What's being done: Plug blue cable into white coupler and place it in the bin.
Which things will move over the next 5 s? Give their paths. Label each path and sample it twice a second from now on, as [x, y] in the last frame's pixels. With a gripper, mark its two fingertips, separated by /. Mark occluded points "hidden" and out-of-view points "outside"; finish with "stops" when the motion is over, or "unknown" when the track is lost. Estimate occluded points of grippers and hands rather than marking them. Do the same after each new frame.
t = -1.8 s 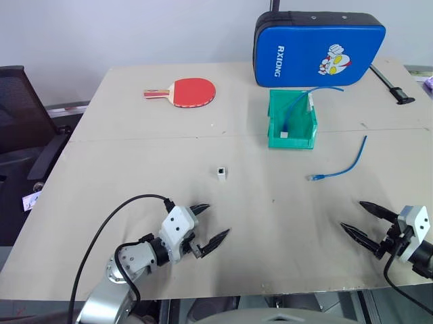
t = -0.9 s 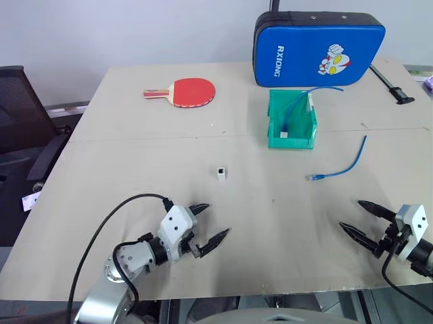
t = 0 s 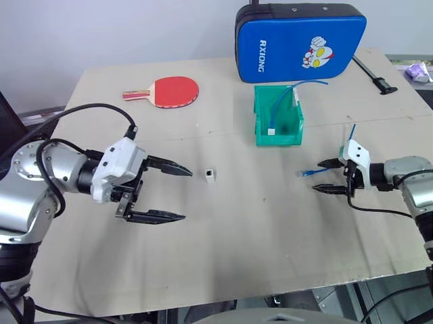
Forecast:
blue ethernet cable: [333, 161] [328, 165] [308, 184] [297, 194] [299, 194] [301, 194] [302, 193] [302, 188] [313, 163] [322, 146] [325, 143]
left gripper: [194, 175]/[186, 217] [190, 170]/[186, 211] [190, 174]/[187, 215] [194, 179]/[191, 220] [224, 183]/[226, 220] [248, 183]/[255, 213] [257, 188]/[262, 202] [266, 192]/[267, 196] [281, 176]/[283, 179] [290, 165]/[291, 167] [290, 164]/[291, 166]
right gripper: [312, 187]/[317, 164] [303, 181]/[305, 171] [279, 196]/[280, 192] [268, 207]/[268, 186] [301, 223]/[308, 193] [328, 242]/[339, 209] [332, 244]/[343, 210] [327, 236]/[341, 204] [300, 199]/[312, 180] [287, 167]/[292, 159] [289, 159]/[291, 154]

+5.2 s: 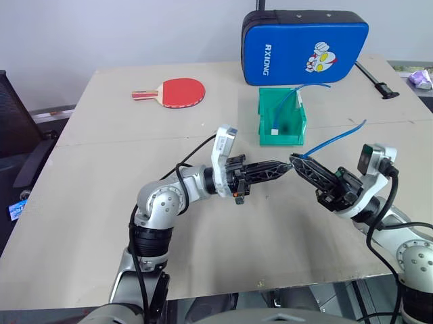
blue ethernet cable: [327, 142] [337, 136] [336, 127] [337, 126] [322, 118] [293, 102] [299, 101] [301, 108] [296, 110] [288, 106] [294, 107]
white coupler: hidden [213, 173] [220, 171] [219, 171] [227, 168] [246, 161] [251, 156] [250, 156] [249, 157] [249, 157] [254, 157]
left gripper: [290, 164]/[292, 166] [230, 158]/[252, 173] [181, 176]/[210, 185] [207, 168]/[228, 176] [222, 162]/[235, 166] [244, 156]/[254, 161] [250, 151]/[260, 157] [248, 150]/[258, 157] [248, 152]/[256, 158] [246, 150]/[255, 158] [249, 147]/[261, 159]
right gripper: [290, 158]/[292, 154] [296, 156]/[300, 151] [285, 163]/[288, 157] [285, 159]/[287, 153] [269, 155]/[272, 148] [240, 146]/[243, 140] [244, 141]/[248, 135] [248, 146]/[251, 140] [248, 148]/[252, 142] [245, 147]/[250, 142] [250, 146]/[255, 141]

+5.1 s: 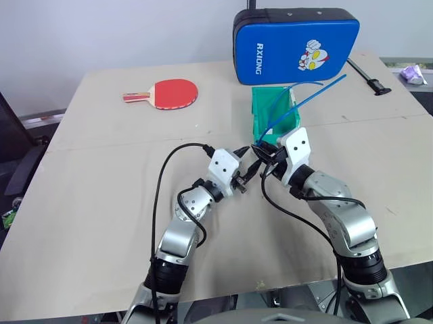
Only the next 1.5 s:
blue ethernet cable: [296, 107] [302, 66] [277, 97] [277, 97]
white coupler: [254, 157] [268, 124] [266, 124] [270, 122]
left gripper: [250, 146]/[262, 159] [210, 142]/[224, 152] [191, 128]/[204, 138] [192, 155]/[206, 163]
right gripper: [251, 146]/[256, 141] [267, 113]/[267, 109] [262, 111]/[264, 107] [284, 142]/[298, 125]

